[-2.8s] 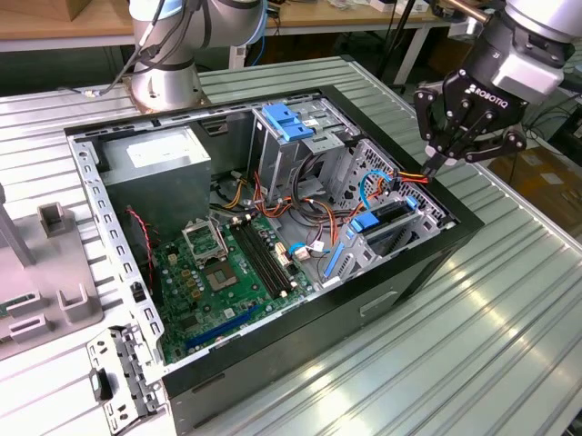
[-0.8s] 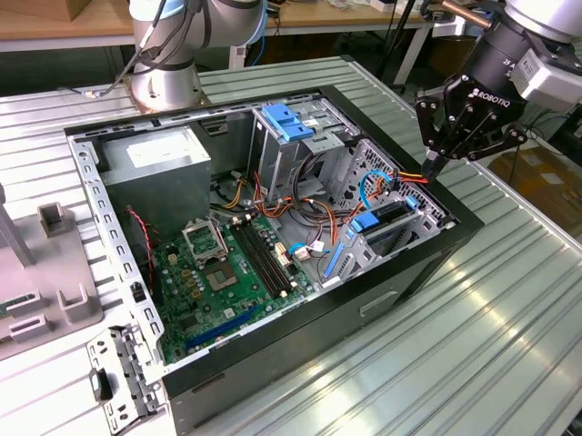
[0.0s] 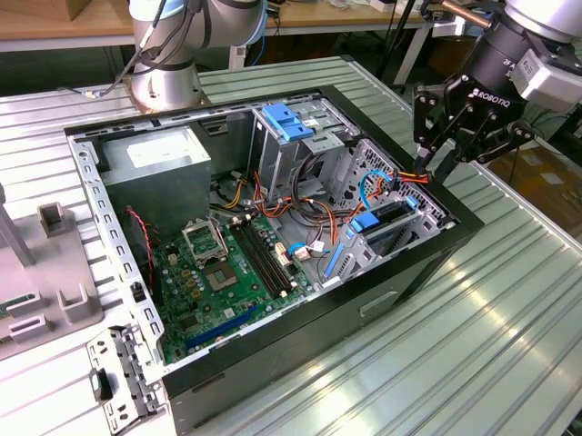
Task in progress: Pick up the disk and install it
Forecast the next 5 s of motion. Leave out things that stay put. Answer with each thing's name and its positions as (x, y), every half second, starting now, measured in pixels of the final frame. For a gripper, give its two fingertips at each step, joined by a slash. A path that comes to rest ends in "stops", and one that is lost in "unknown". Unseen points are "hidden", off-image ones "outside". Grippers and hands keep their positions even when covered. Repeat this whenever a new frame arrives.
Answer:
gripper: (419, 169)/(438, 175) (420, 168)/(440, 174) (424, 167)/(443, 174) (428, 166)/(447, 173) (433, 165)/(452, 172) (435, 166)/(454, 172) (435, 168)/(453, 174) (433, 169)/(451, 175) (430, 170)/(447, 175) (426, 171)/(444, 177) (424, 174)/(441, 179)

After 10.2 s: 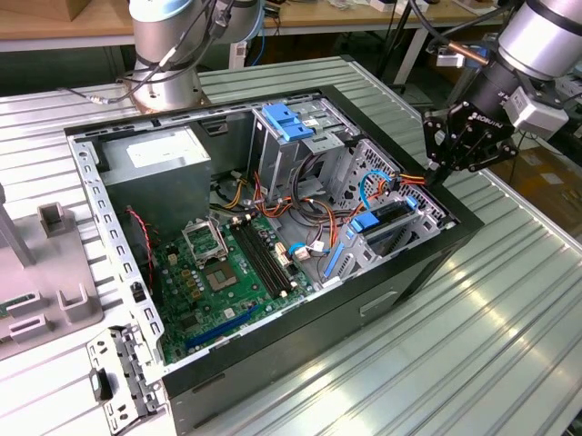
multicoloured SATA power cable: (412, 180) (412, 179) (413, 178) (411, 178) (408, 179) (404, 180) (401, 181) (397, 183) (393, 186) (391, 189) (388, 193)
gripper: (430, 178)/(434, 179) (430, 178)/(434, 179) (431, 176)/(436, 177) (431, 174)/(436, 175) (426, 174)/(431, 175) (420, 176)/(425, 178) (417, 178)/(422, 180) (414, 180)/(419, 181) (412, 183)/(417, 184) (410, 186)/(415, 188) (408, 190)/(413, 191)

